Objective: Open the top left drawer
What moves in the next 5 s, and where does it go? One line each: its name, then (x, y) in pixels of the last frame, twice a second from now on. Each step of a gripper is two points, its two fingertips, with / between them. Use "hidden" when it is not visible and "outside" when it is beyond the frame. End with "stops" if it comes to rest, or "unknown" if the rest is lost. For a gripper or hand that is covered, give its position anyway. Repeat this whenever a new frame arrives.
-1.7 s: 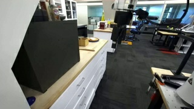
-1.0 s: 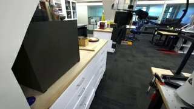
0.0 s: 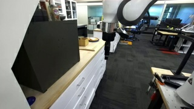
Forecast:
gripper: (106, 53)/(106, 59) (99, 53)/(99, 59) (98, 54)/(99, 60) (99, 57)/(102, 63) (97, 63)/(101, 69) (94, 67)/(100, 73) (93, 72)/(100, 77) (93, 72)/(100, 78) (92, 75)/(100, 80) (90, 78)/(97, 82) (87, 78)/(94, 82)

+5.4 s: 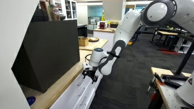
gripper: (84, 78)/(92, 83) (82, 78)/(89, 83) (82, 79)/(89, 83) (82, 79)/(89, 83) (80, 80)/(88, 85) (82, 81)/(90, 86) (82, 78)/(89, 83) (82, 78)/(89, 82) (82, 80)/(90, 85) (82, 82)/(89, 86) (80, 82)/(85, 86)

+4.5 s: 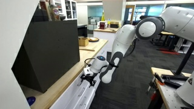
white drawer with metal handle: (77, 85) (77, 85) (77, 85) (77, 85) (77, 85) (78, 86) (80, 86) (82, 87) (83, 88) stops
gripper: (82, 82)/(89, 86) (80, 82)/(85, 86) (81, 83)/(82, 84) (81, 83)/(82, 83) (82, 83)/(83, 84) (83, 83)/(84, 84) (87, 85)/(88, 85) (94, 87)/(96, 88) (96, 84)/(103, 87) (92, 74)/(102, 77) (91, 65)/(100, 69)

